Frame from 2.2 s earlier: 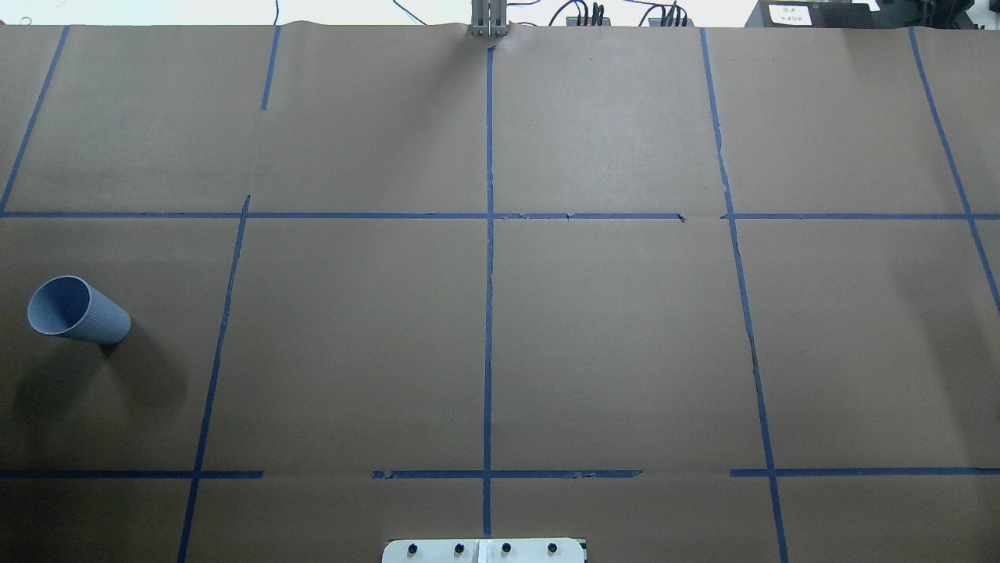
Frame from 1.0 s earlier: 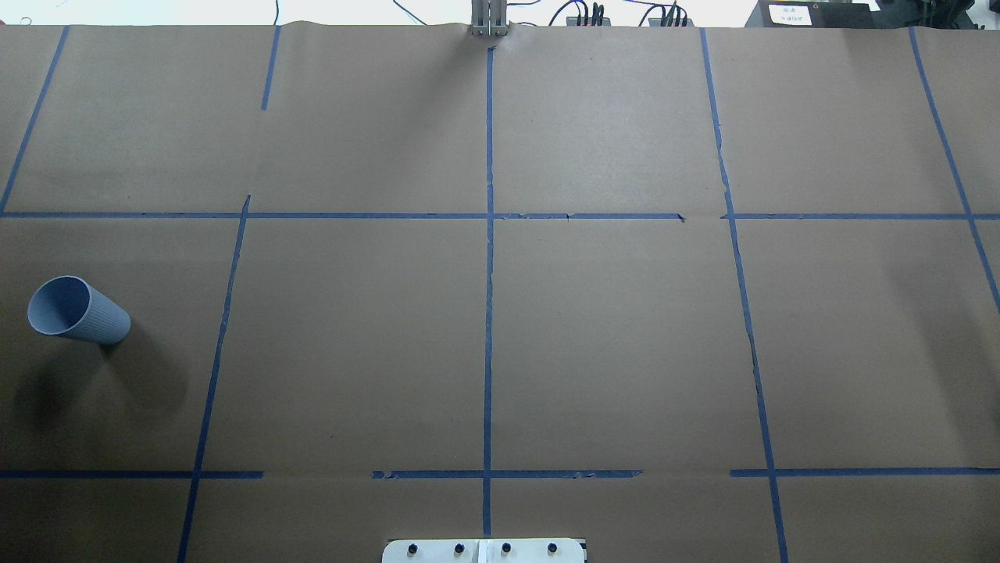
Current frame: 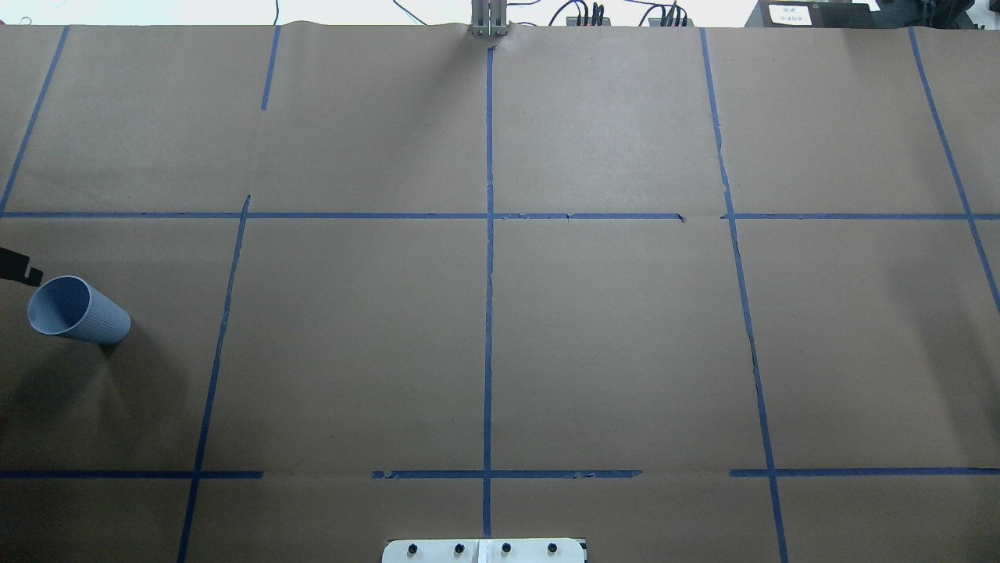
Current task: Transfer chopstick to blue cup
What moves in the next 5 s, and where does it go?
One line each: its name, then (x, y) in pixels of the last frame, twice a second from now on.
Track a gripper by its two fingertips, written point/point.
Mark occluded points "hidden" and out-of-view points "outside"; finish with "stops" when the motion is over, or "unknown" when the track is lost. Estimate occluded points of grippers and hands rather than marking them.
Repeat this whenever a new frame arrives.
blue cup: (80, 311) (80, 311) (80, 311) (99, 299) (124, 285) (269, 251) (426, 263) (477, 270) (479, 274) stops
robot's left gripper: outside/(36, 276) (2, 304)/(64, 305) (17, 311)/(72, 312) (52, 311)/(60, 311) (92, 289)/(95, 289) (240, 251)/(244, 251) (415, 267)/(419, 267) (454, 277)/(457, 276) (459, 287)/(465, 286) (426, 277)/(474, 271) (250, 212)/(314, 220)

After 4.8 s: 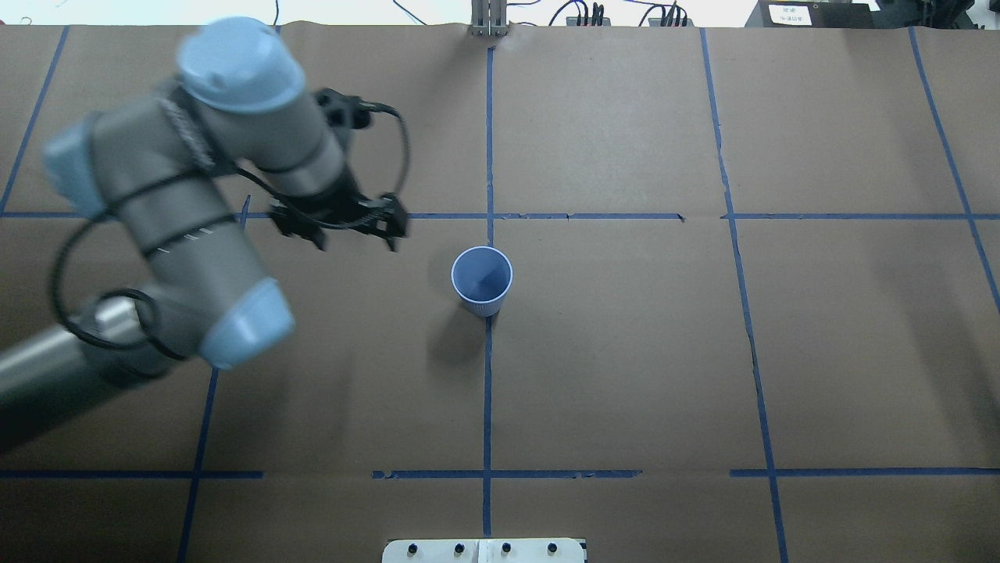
robot's left gripper: (332, 244)/(396, 245) (95, 167)/(155, 182) outside outside stops

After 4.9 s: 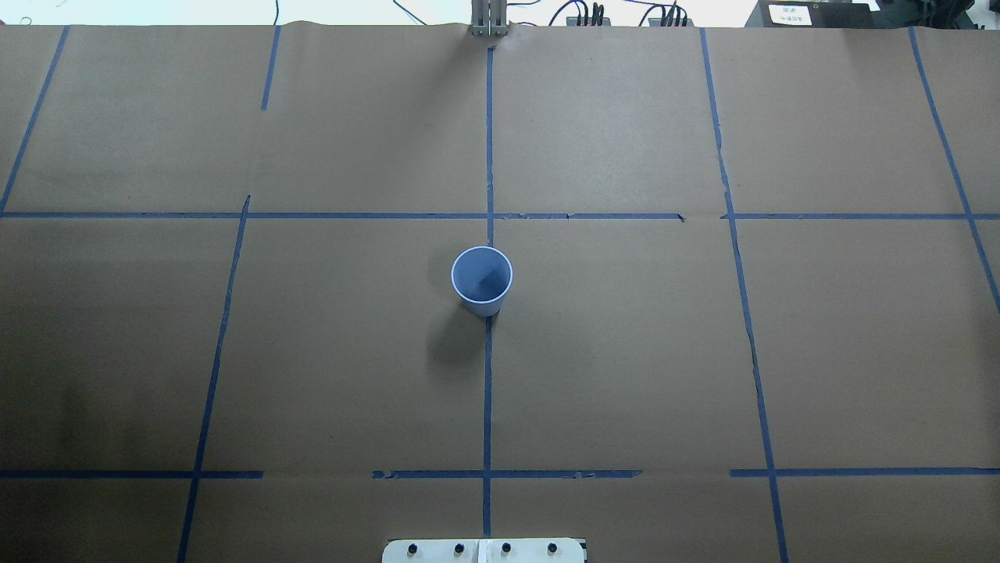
pink chopstick: hidden hidden hidden (939, 197) (743, 194) (595, 187) (524, 204) (510, 221) (498, 246) stops
robot's right gripper: outside outside outside (951, 137)/(957, 138) (752, 134)/(757, 136) (608, 136)/(614, 139) (545, 159)/(550, 162) (528, 175)/(534, 178) (519, 198)/(524, 201) (513, 215)/(519, 219) (509, 216)/(524, 225)

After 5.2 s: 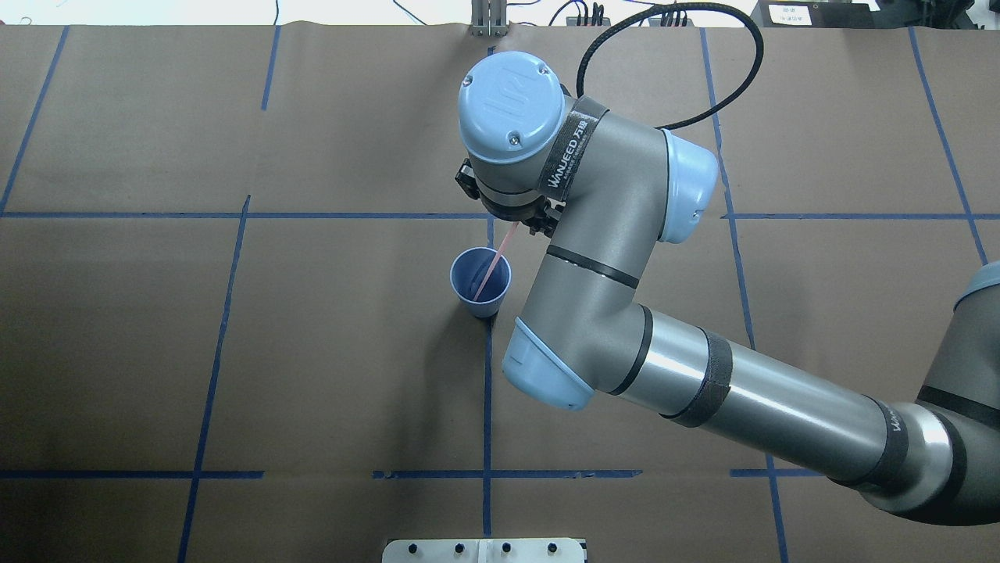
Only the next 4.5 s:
robot's right gripper: (498, 209)/(533, 226) (511, 163)/(575, 189) (632, 117)/(699, 131) (817, 101)/(882, 99) outside outside outside stops

